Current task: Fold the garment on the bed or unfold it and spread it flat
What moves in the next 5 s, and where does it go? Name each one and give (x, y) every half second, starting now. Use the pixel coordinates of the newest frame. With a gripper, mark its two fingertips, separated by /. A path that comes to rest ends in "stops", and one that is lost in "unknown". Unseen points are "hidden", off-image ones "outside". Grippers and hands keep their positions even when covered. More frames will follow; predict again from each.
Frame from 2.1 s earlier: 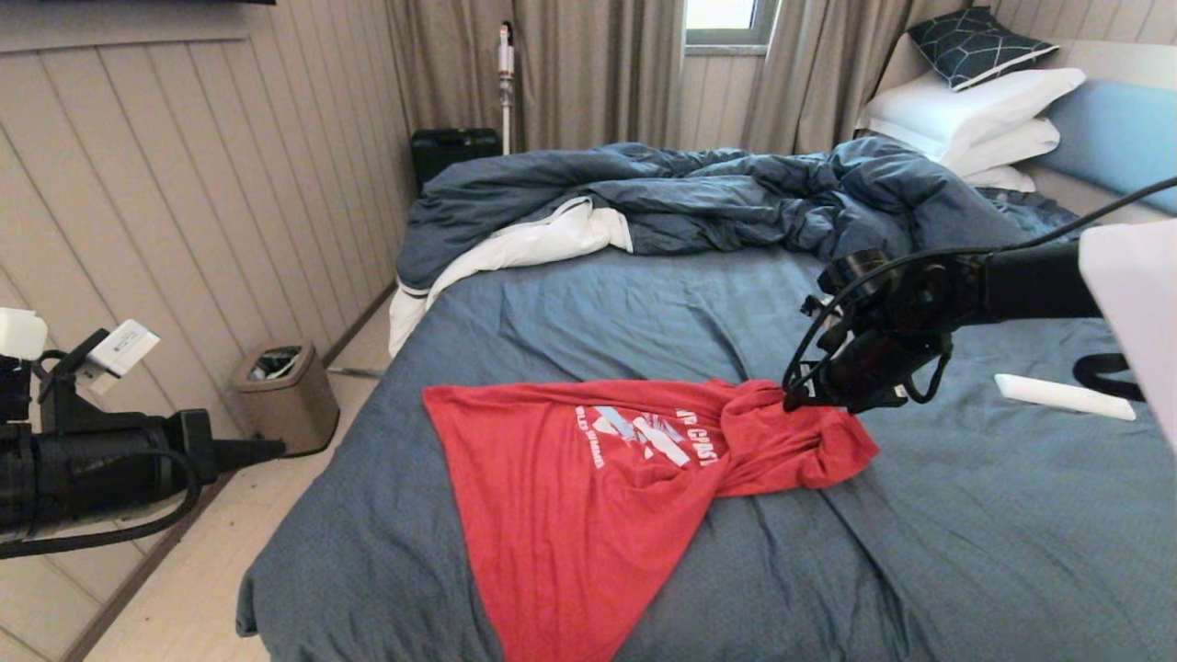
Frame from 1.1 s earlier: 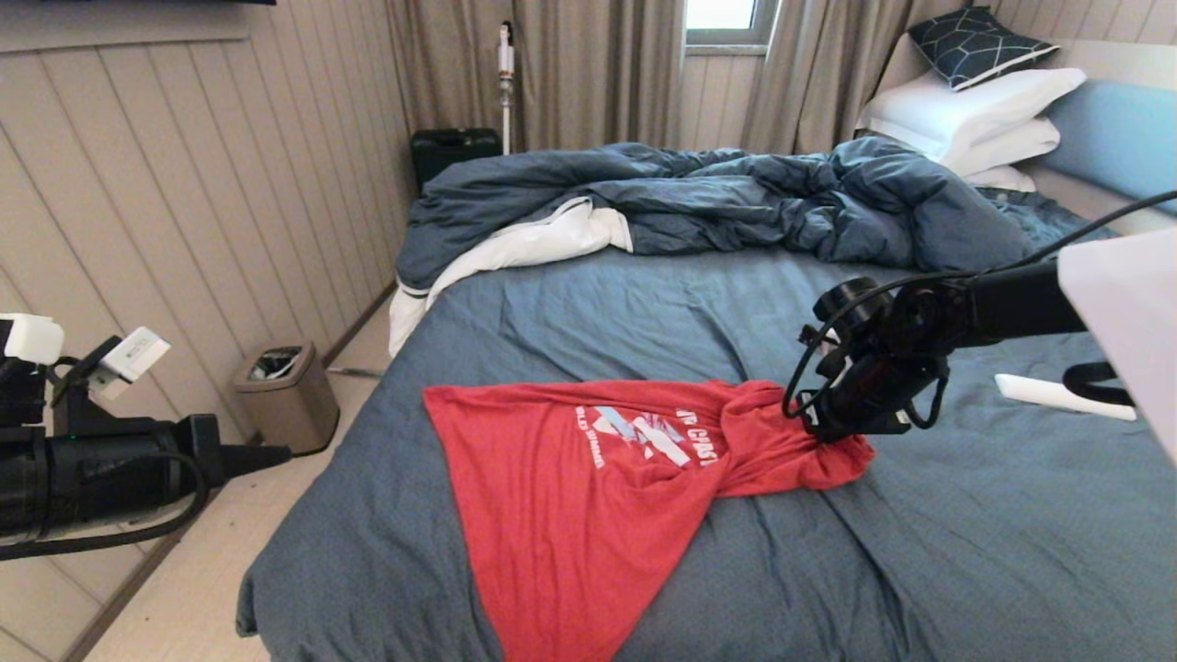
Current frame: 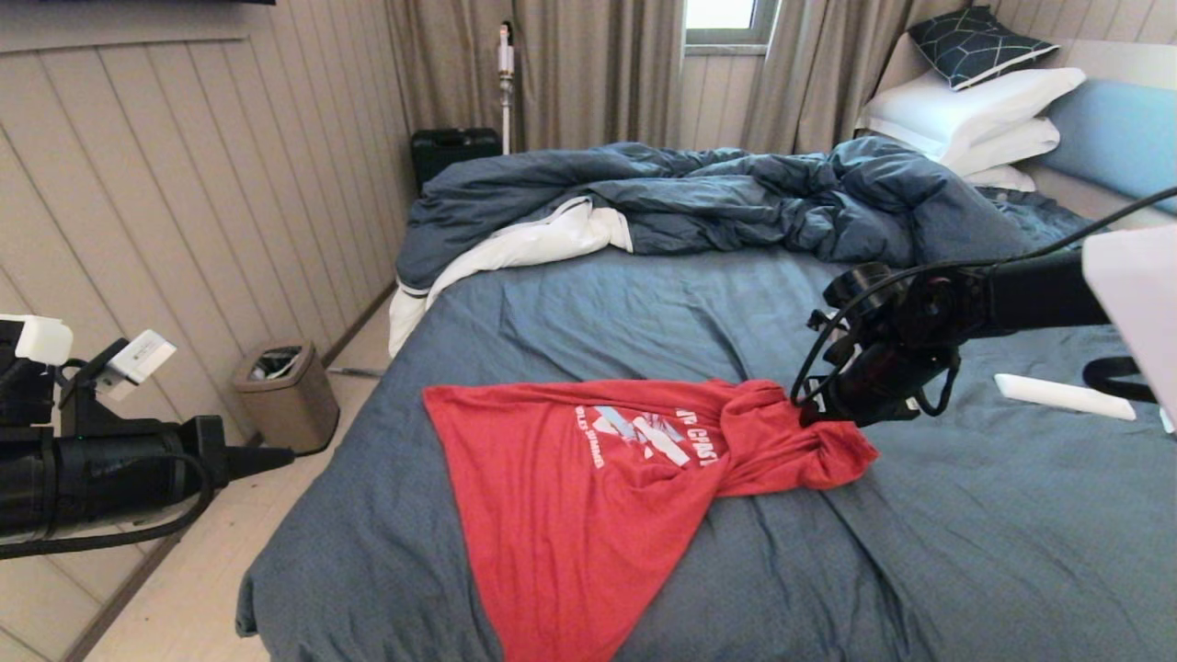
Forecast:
red printed T-shirt: (609, 484) (609, 484) (610, 484) (629, 490) (649, 497) (666, 503) stops
robot's left gripper: (286, 460)/(287, 459) (289, 463)/(290, 462) (290, 467)/(292, 466) (290, 469)/(291, 468) (290, 470)/(291, 469) (291, 470)/(292, 469) (291, 464)/(293, 463) (289, 459)/(290, 459) (257, 483)/(259, 482) (223, 547)/(225, 547) (224, 557)/(226, 556)
robot's right gripper: (807, 422)/(860, 421) (807, 433)/(845, 432) (845, 450)/(847, 450) (953, 516)/(956, 515) (1032, 531)/(1035, 531) (1023, 551)/(1077, 551) (931, 396)/(1007, 395) (853, 382)/(920, 381) (811, 381)/(814, 381) (785, 386)/(794, 385) (765, 398)/(808, 392)

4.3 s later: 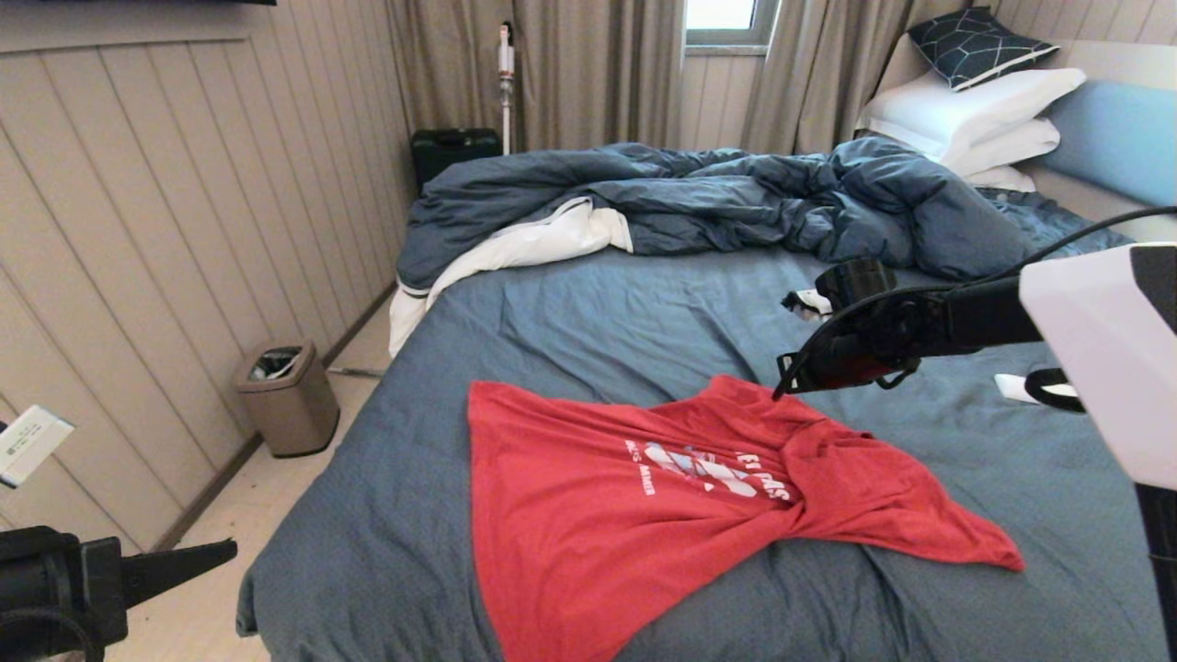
red printed T-shirt: (666, 506) (666, 506) (666, 506) (666, 505) (668, 500) (688, 496) (701, 493) stops
robot's left gripper: (230, 549)/(231, 549) (223, 553)/(225, 553) (226, 558)/(227, 558) (222, 575)/(224, 574) (153, 597)/(155, 596) (152, 601)/(154, 601) (153, 600)/(155, 599) (155, 588)/(158, 588) (158, 609)/(160, 609) (160, 609)/(162, 609) (169, 612)/(171, 612)
robot's right gripper: (795, 381)/(797, 380) (773, 392)/(803, 387) (756, 408)/(802, 401) (777, 396)/(779, 395) (793, 367)/(796, 367) (870, 364)/(873, 364) (884, 372)/(901, 372) (875, 358)/(927, 360) (821, 400)/(884, 400) (805, 421)/(872, 421) (818, 425)/(854, 425)

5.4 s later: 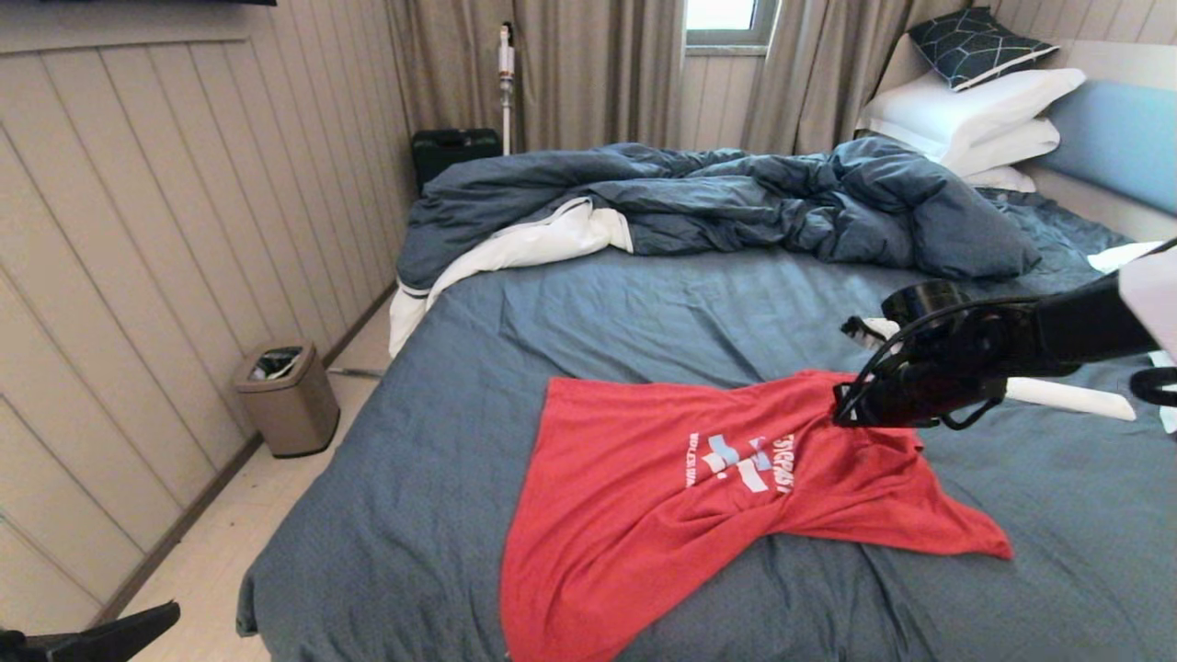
red printed T-shirt: (701, 495) (714, 500) (737, 516) (745, 530) stops
robot's left gripper: (171, 613)/(173, 613) (170, 615)/(172, 615) (166, 621)/(168, 621) (169, 622)/(171, 622) (177, 622)/(179, 622) (187, 543)/(189, 543) (299, 425)/(301, 424) (415, 371)/(417, 370) (506, 351)/(508, 351) (534, 381)/(569, 379) (532, 389)/(583, 391)
robot's right gripper: (846, 421)/(848, 421) (936, 465)/(938, 465) (1076, 590)/(1080, 590) outside outside (1076, 602)/(1168, 602) (1013, 442)/(1016, 443) (966, 416)/(969, 417) (954, 413)/(956, 414) (932, 400)/(974, 419) (922, 395)/(983, 423)

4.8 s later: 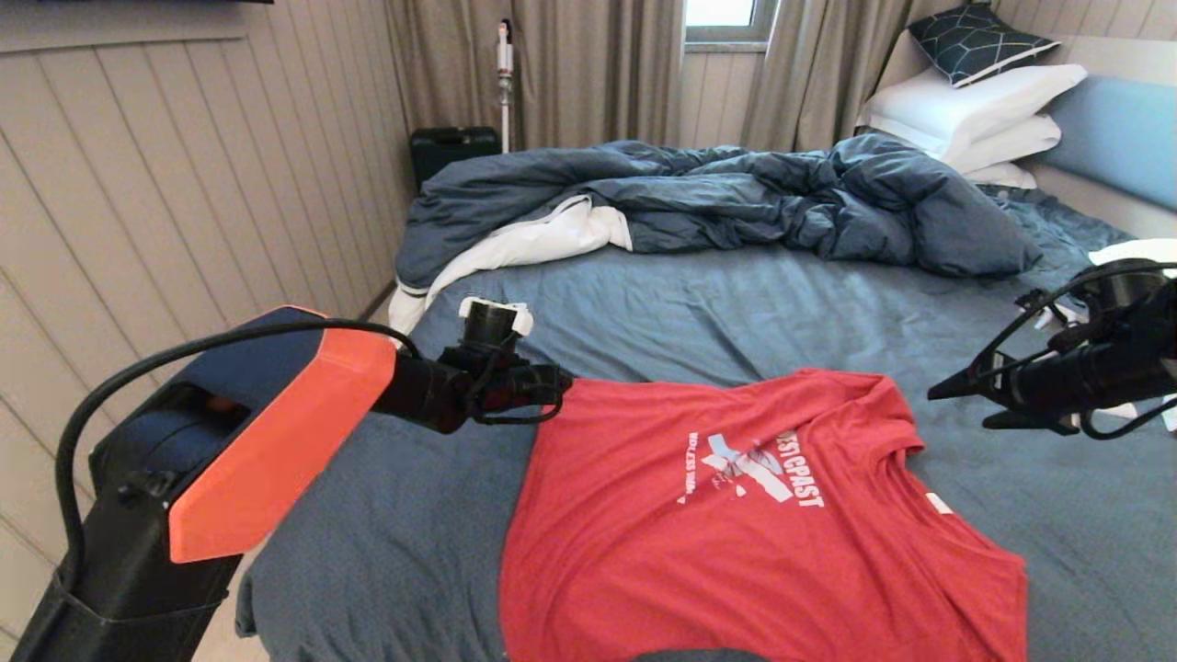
robot's left gripper: (524, 381)/(571, 380) (540, 396)/(596, 400) (532, 387)/(591, 390) (522, 389)/(582, 393) (519, 389)/(568, 394) (541, 390)/(542, 390) (536, 382)/(537, 383) (517, 364)/(518, 364) stops
robot's right gripper: (926, 397)/(981, 423) (917, 393)/(982, 423) (915, 396)/(984, 428) (914, 396)/(985, 429) (912, 393)/(984, 426) (910, 392)/(981, 423) (898, 393)/(965, 423) (871, 387)/(940, 411) (851, 385)/(921, 402) (841, 375)/(908, 389) (844, 385)/(896, 395)

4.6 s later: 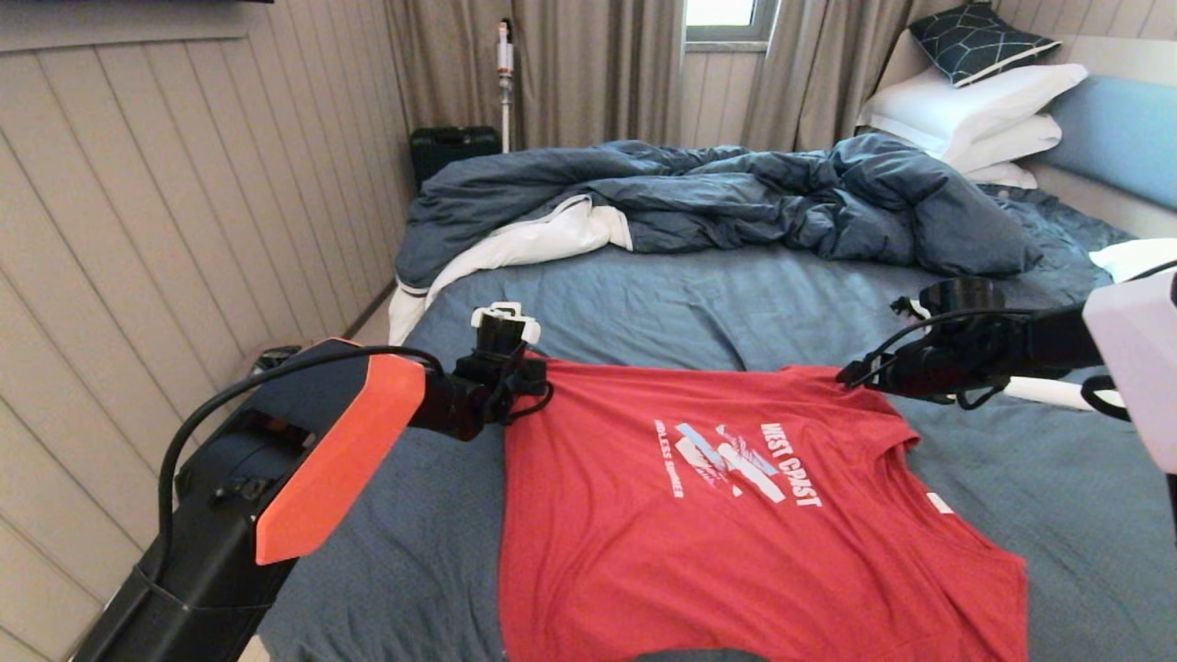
red printed T-shirt: (732, 520) (731, 520) (730, 520) (729, 507) (722, 488) (719, 484) (719, 487) (720, 497) stops
robot's left gripper: (513, 363)/(514, 363) (513, 365)/(514, 365) (511, 358)/(512, 358) (507, 336)/(508, 336) (481, 320)/(482, 320) (474, 318)/(475, 318) (477, 326)/(478, 326) (478, 331)/(479, 331) (469, 334)/(482, 335) (451, 329)/(494, 332) (448, 369)/(502, 380)
robot's right gripper: (839, 378)/(907, 391) (848, 385)/(891, 393) (863, 392)/(865, 392) (873, 357)/(875, 357) (866, 330)/(868, 330) (865, 332)/(867, 333) (861, 339)/(863, 339) (847, 342)/(881, 344) (839, 340)/(896, 343) (843, 336)/(909, 340) (842, 334)/(912, 339)

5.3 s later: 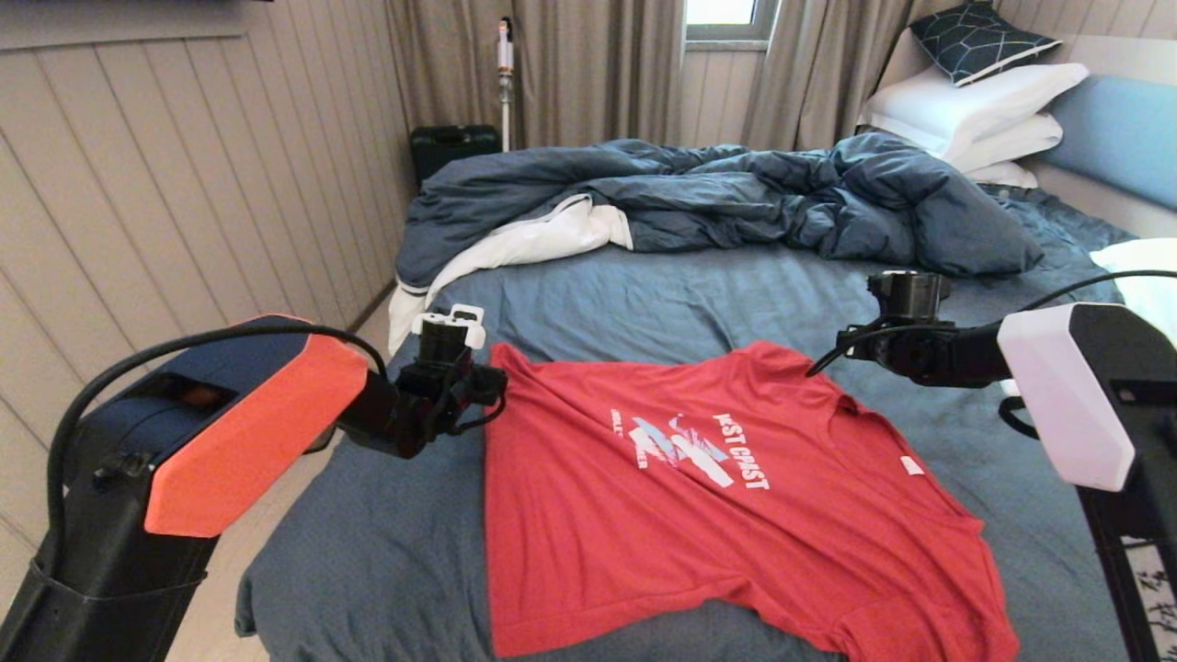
red printed T-shirt: (721, 504) (721, 504) (721, 504) (721, 504) (721, 504) (721, 504) (721, 504) (721, 504) (735, 510) (748, 514) (756, 516)
robot's left gripper: (441, 360)/(501, 371) (397, 349)/(473, 346) (291, 474)/(389, 470) (223, 568)/(282, 567) outside outside outside outside outside stops
robot's right gripper: (846, 334)/(917, 341) (855, 323)/(931, 340) (909, 423)/(1009, 440) (987, 544)/(1104, 558) (1027, 594)/(1143, 608) (983, 605)/(1087, 617) (950, 606)/(1044, 617) (959, 613)/(1000, 618) (1007, 587)/(1010, 588) (1066, 579)/(1069, 579) (1043, 581)/(1085, 588)

